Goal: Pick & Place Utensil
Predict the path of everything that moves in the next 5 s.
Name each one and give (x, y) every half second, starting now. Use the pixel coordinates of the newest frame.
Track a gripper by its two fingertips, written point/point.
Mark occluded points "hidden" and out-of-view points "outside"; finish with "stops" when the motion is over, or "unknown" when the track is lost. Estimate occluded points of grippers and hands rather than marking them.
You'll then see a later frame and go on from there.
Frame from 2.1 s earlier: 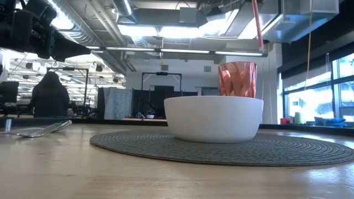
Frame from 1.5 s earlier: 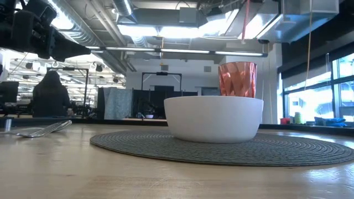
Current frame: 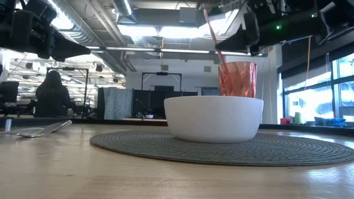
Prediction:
red drinking straw: (221, 58) (224, 71) (225, 74) stops
robot's left gripper: (89, 52)/(89, 51) (89, 52)/(89, 51) (89, 52)/(89, 52) (89, 52)/(89, 52) (89, 52)/(89, 51) (90, 53)/(89, 53) (90, 53)/(90, 53) (96, 34)/(96, 34) (71, 70)/(71, 70) (47, 94)/(47, 95) (48, 98)/(49, 98)
robot's right gripper: (217, 45)/(217, 45) (218, 56)/(219, 57) (219, 49)/(222, 52) outside/(268, 1) outside (305, 5)/(304, 5) (297, 22)/(297, 22) (296, 23)/(295, 24) (296, 23)/(295, 24) (295, 27)/(293, 28) (295, 28)/(293, 29)

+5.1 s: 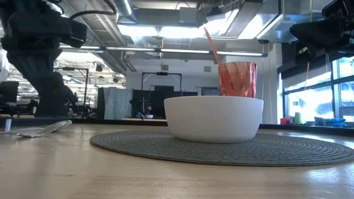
metal spoon: (32, 129) (32, 129) (33, 129) (38, 129) (53, 119) (104, 70) (158, 68) (184, 88) (197, 95) (196, 102) (194, 108)
robot's left gripper: (52, 99)/(53, 98) (33, 123)/(36, 128) (32, 135)/(34, 141) (38, 139)/(39, 141) (59, 122)/(59, 122) (107, 72)/(107, 72) (176, 60)/(176, 61) (183, 87)/(183, 88) (201, 90)/(200, 91) (195, 98)/(195, 98) (188, 106)/(187, 107)

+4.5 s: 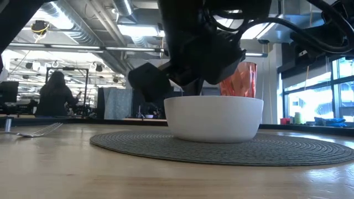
metal fork: (14, 133) (14, 133) (14, 133) (14, 133) (14, 133) (14, 133) (14, 133) (14, 133) (14, 133) (21, 130) (48, 88)
robot's left gripper: (195, 98)/(195, 98) (188, 106)/(187, 107) (188, 106)/(185, 108) (189, 73)/(184, 76) (138, 22)/(138, 22) (65, 103)/(65, 103) (1, 115)/outside (16, 122)/(17, 118) outside (19, 143)/(18, 143) (60, 90)/(59, 90)

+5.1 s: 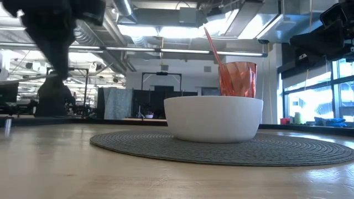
metal fork: (55, 75) (131, 67) (180, 82) (189, 72) (190, 83) (190, 95) (191, 105) (193, 108) (195, 112) stops
robot's left gripper: (70, 80)/(70, 80) (153, 69)/(152, 69) (187, 84)/(187, 84) (193, 73)/(193, 73) (192, 93)/(191, 93) (190, 102)/(188, 104) (190, 101)/(187, 105) (198, 45)/(196, 48) outside (95, 6)/(95, 6) (102, 1)/(102, 1)

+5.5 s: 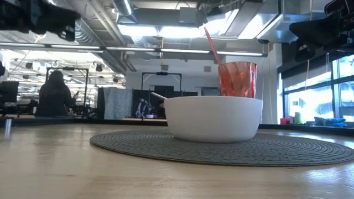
robot's left gripper: (79, 15)/(79, 15) (77, 31)/(77, 31) (77, 44)/(77, 44) (76, 43)/(76, 43) (75, 43)/(75, 43) (79, 46)/(79, 46) stops
robot's right gripper: (294, 26)/(293, 26) (293, 26)/(292, 27) (292, 31)/(292, 32) (289, 34)/(289, 34) stops

